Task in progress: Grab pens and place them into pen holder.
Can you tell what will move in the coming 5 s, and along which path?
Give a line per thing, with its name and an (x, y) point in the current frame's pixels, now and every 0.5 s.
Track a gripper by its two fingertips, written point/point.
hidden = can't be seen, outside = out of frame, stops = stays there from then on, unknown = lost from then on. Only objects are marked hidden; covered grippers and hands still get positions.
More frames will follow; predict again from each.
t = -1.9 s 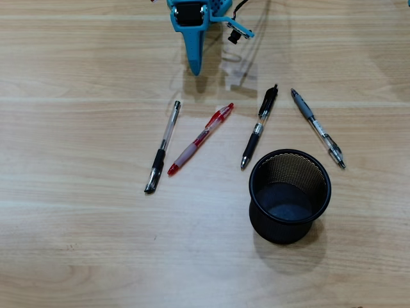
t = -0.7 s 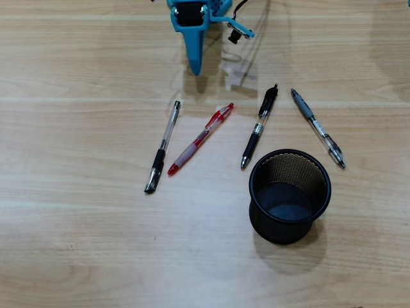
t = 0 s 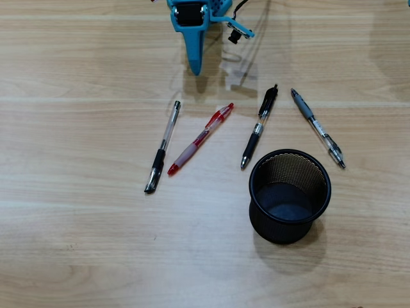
red pen: (201, 139) (201, 139) (201, 139) (201, 139) (201, 139) (201, 139) (201, 139) (201, 139) (201, 139) (201, 139) (217, 141)
blue robot gripper: (196, 74)/(197, 73) (192, 74)/(193, 73) (184, 83)/(188, 83) (177, 92)/(182, 93) (169, 92)/(179, 93) (162, 81)/(185, 82) (160, 83)/(190, 85) (158, 103)/(190, 107) (156, 132)/(187, 137) (148, 134)/(179, 140) (162, 136)/(174, 139)

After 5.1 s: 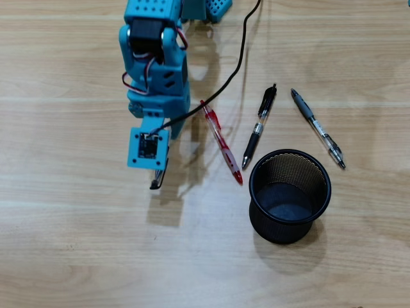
clear pen with black cap: (167, 143) (174, 102) (265, 68) (310, 111) (304, 158) (275, 207) (275, 200) stops
blue robot gripper: (165, 137)/(174, 138) (169, 107)/(180, 107) (252, 85)/(267, 83) (296, 130)/(310, 127) (291, 172)/(306, 169) (258, 184)/(297, 172) (247, 122)/(254, 123) (220, 106)/(236, 102) (199, 106)/(228, 95) (196, 121)/(232, 108) (208, 127)/(232, 118)

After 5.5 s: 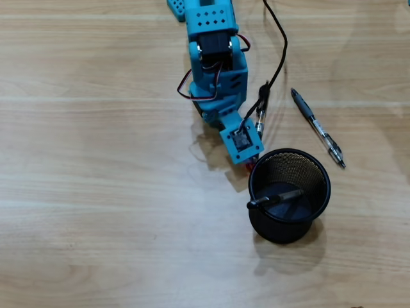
red pen: (229, 132) (232, 142) (230, 153) (214, 161) (208, 164) (209, 164) (208, 164) (208, 164) (208, 164) (208, 164) (219, 160)
blue robot gripper: (221, 133)/(233, 128) (214, 126)/(225, 122) (204, 120)/(215, 116) (189, 125)/(214, 116) (192, 148)/(231, 130) (190, 163)/(231, 141) (185, 157)/(226, 134) (181, 152)/(222, 128) (176, 148)/(216, 126) (183, 163)/(221, 142) (204, 152)/(219, 143)

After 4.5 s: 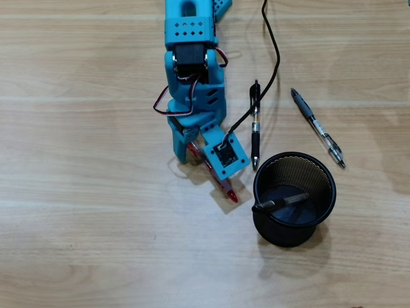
red pen: (208, 164) (219, 160) (205, 139) (192, 127) (192, 128) (195, 128) (198, 128) (202, 130) (216, 95) (299, 103) (314, 142)
blue robot gripper: (183, 163)/(221, 142) (204, 152)/(219, 143) (193, 128)/(202, 123) (182, 114)/(192, 110) (182, 119)/(195, 113) (186, 139)/(214, 125) (195, 147)/(222, 134) (204, 145)/(218, 139) (217, 104)/(230, 100) (301, 104)/(316, 99) (316, 143)/(330, 137)

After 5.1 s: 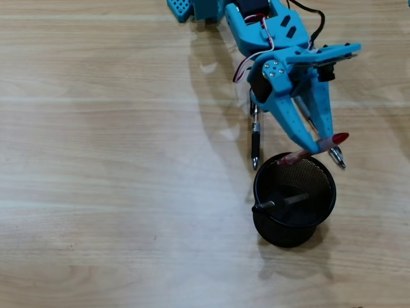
red pen: (313, 150) (309, 200) stops
black retractable pen: (256, 124) (256, 124) (256, 124) (256, 124) (256, 124) (256, 124) (257, 124) (256, 116) (253, 102) (273, 115) (308, 144)
blue robot gripper: (315, 151)/(328, 146) (299, 156)/(324, 147) (278, 103)/(286, 102) (263, 95)/(275, 93) (251, 106)/(280, 98) (243, 117)/(279, 109) (249, 128)/(274, 122) (251, 124)/(269, 119) (248, 112)/(263, 107) (267, 124)/(281, 119) (300, 154)/(315, 147)

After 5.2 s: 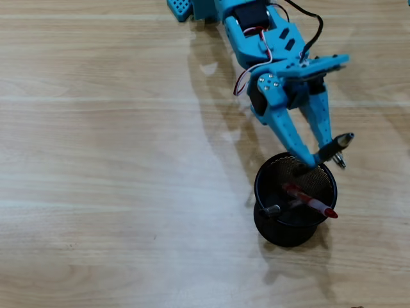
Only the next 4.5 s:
black retractable pen: (322, 156) (311, 179) (309, 184) stops
pen with grey grip: (318, 128) (318, 128) (318, 128) (318, 128) (318, 128) (318, 128) (320, 127) (322, 126) (321, 119) (315, 105)
blue robot gripper: (313, 166)/(328, 158) (295, 159)/(315, 150) (303, 88)/(312, 85) (315, 86)/(321, 84) (311, 93)/(323, 85) (302, 97)/(322, 82) (307, 108)/(323, 96) (312, 120)/(325, 109) (311, 121)/(323, 113) (302, 108)/(315, 103)

